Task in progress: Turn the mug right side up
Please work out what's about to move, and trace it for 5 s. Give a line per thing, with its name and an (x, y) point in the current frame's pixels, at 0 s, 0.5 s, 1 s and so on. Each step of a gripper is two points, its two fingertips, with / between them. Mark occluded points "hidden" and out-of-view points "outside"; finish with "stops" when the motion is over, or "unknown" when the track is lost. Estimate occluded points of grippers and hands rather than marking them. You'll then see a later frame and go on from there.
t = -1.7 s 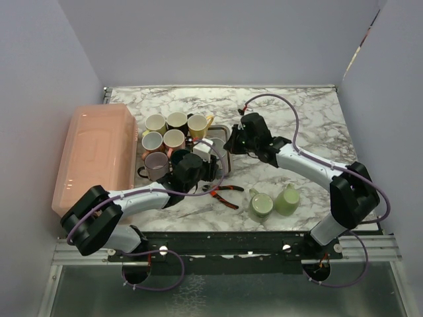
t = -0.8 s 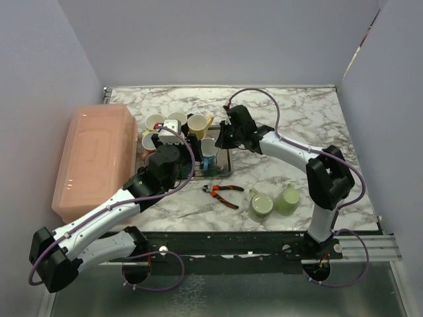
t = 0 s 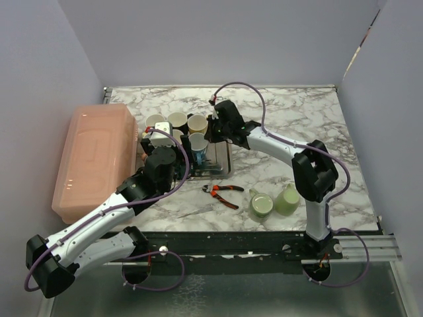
glossy green patterned mug: (260, 205) (260, 205) (260, 205) (260, 205) (260, 205) (261, 203) (260, 194) (257, 184) (254, 178) (255, 182) (255, 178)
robot's left gripper: (165, 144)/(189, 142) (164, 145)/(189, 143) (169, 144)/(194, 144) (193, 155)/(215, 161) (195, 153)/(218, 159) (196, 156)/(218, 161) (210, 157)/(231, 160) (234, 156)/(247, 158) (240, 164)/(248, 167) (232, 164)/(237, 166) (237, 176)/(238, 176)
robot's right gripper: (205, 138)/(205, 138) (201, 136)/(203, 136) (215, 128)/(226, 127) (271, 166)/(294, 172) (261, 189)/(274, 190) (263, 214)/(276, 214) (270, 202)/(278, 202) (270, 174)/(277, 177) (262, 163)/(268, 166) (265, 162)/(272, 164) (256, 185)/(262, 187)

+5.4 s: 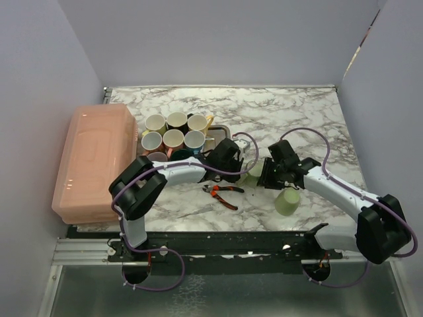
glossy green patterned mug: (255, 173) (255, 168) (256, 164) (258, 164) hidden (259, 160) (268, 137) (277, 112) (277, 110) (275, 109) (273, 105)
robot's left gripper: (239, 178)/(240, 179) (238, 172)/(248, 177) (244, 171)/(251, 175) (248, 171)/(252, 174) (251, 170)/(253, 170) (251, 166)/(252, 167) (257, 129)/(258, 129) (268, 125)/(268, 125) (270, 124)/(270, 124) (267, 125)/(267, 125) (264, 123)/(264, 123)
robot's right gripper: (258, 184)/(265, 186) (262, 173)/(270, 176) (276, 169)/(283, 174) (278, 175)/(286, 179) (278, 174)/(286, 179) (275, 171)/(283, 176) (263, 154)/(273, 160) (259, 141)/(262, 139) (268, 136)/(266, 134) (261, 131)/(261, 130) (258, 128)/(258, 127)

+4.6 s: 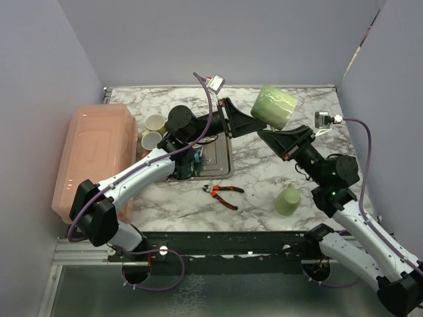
glossy green patterned mug: (274, 108) (272, 104) (269, 103) (257, 113) (233, 144) (217, 156) (215, 160) (210, 161) stops
robot's left gripper: (266, 125)/(266, 125) (263, 121)/(263, 122) (231, 116)/(244, 120) (184, 119)/(208, 121) (172, 126)/(197, 128) (169, 127)/(195, 129) (169, 129)/(195, 131) (169, 129)/(195, 131) (169, 129)/(195, 132) (170, 130)/(196, 133) (183, 134)/(207, 139)
robot's right gripper: (260, 130)/(259, 130) (258, 127)/(258, 126) (261, 124)/(262, 123) (251, 138)/(253, 138) (235, 161)/(236, 161) (222, 171)/(224, 171) (217, 175)/(219, 175) (211, 178)/(213, 178) (207, 181)/(217, 179) (218, 158)/(235, 157) (280, 168)/(302, 177)

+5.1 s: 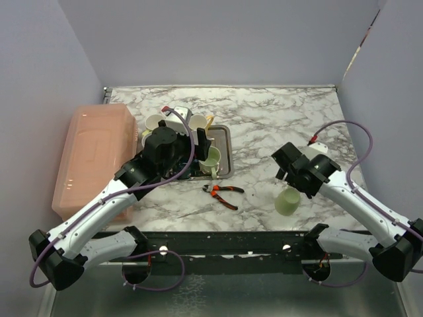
tall light green mug: (288, 201) (279, 197) (269, 192) (260, 187) (257, 185) (257, 184) (259, 181) (256, 180) (255, 179) (255, 178) (257, 175)
robot's left gripper: (186, 135)/(210, 141) (201, 142)/(223, 149) (209, 149)/(230, 156) (219, 156)/(236, 161) (243, 159)/(258, 163) (253, 165)/(266, 169) (245, 163)/(255, 166) (240, 171)/(247, 174) (237, 169)/(249, 177) (243, 177)/(251, 183) (250, 178)/(253, 180)
robot's right gripper: (285, 175)/(307, 186) (285, 188)/(305, 201) (270, 180)/(284, 187) (256, 173)/(268, 177) (258, 174)/(275, 178) (256, 186)/(274, 190) (269, 183)/(287, 189) (270, 180)/(287, 186) (267, 175)/(284, 183) (273, 180)/(288, 189) (273, 180)/(287, 189)

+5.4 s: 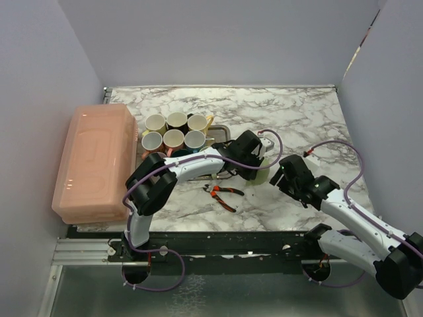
tall light green mug: (259, 172) (259, 167) (266, 145) (277, 127) (282, 127) (281, 127) (281, 124) (277, 114) (261, 116) (238, 134) (224, 132)
robot's left gripper: (253, 177)/(255, 178) (253, 175)/(254, 176) (258, 150)/(259, 151) (266, 134)/(266, 135) (270, 140)/(271, 141) (268, 141)/(269, 143) (269, 140)/(269, 141) (244, 121)/(256, 139) (199, 130)/(223, 136) (188, 135)/(214, 139) (186, 138)/(211, 143)
robot's right gripper: (273, 179)/(287, 188) (270, 176)/(283, 186) (268, 158)/(278, 166) (260, 157)/(264, 154) (266, 156)/(264, 146) (269, 149)/(266, 143) (265, 146)/(264, 145) (269, 133)/(270, 132) (254, 142)/(255, 143) (241, 148)/(242, 148) (223, 145)/(225, 145)

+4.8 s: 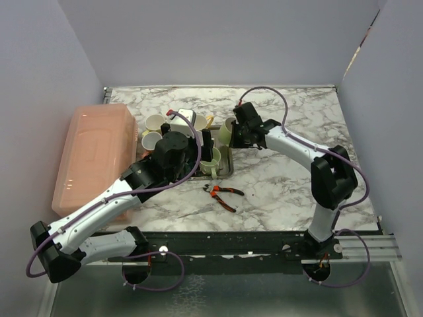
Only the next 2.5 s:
tall light green mug: (228, 132) (220, 132) (219, 134) stops
robot's left gripper: (187, 137)/(213, 141) (187, 139)/(213, 144) (189, 139)/(214, 144) (187, 138)/(212, 142) (169, 140)/(195, 140) (143, 146)/(170, 143)
robot's right gripper: (231, 146)/(232, 146) (224, 147)/(225, 147) (225, 148)/(226, 148) (221, 149)/(229, 146) (241, 148)/(256, 145) (294, 142)/(321, 148)

